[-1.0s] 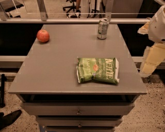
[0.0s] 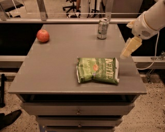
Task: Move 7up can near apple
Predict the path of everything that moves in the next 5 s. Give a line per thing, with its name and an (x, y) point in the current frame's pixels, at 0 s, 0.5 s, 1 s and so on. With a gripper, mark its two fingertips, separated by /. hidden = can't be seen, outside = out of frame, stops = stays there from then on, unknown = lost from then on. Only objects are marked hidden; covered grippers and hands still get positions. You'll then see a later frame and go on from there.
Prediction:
silver-green 7up can: (103, 29) (103, 29) (103, 29) (102, 28) (99, 26) (95, 25) (93, 24) (87, 25) (73, 26) (64, 27) (60, 30)
robot gripper: (122, 57)/(127, 26) (105, 45)/(114, 21) (99, 39)/(106, 20) (96, 34)/(102, 20) (93, 29)/(97, 20) (90, 25)/(93, 19) (88, 24)/(89, 19) (82, 24)/(83, 19) (68, 25)/(70, 20) (59, 27)/(61, 22) (54, 30)/(57, 24)

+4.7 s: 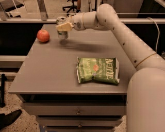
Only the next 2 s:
silver-green 7up can: (62, 28) (58, 31) (56, 32) (55, 33) (54, 33)
robot gripper: (57, 28)/(59, 22) (53, 30)/(55, 25) (50, 33)/(54, 26) (49, 35)/(53, 25) (47, 38)/(53, 24)

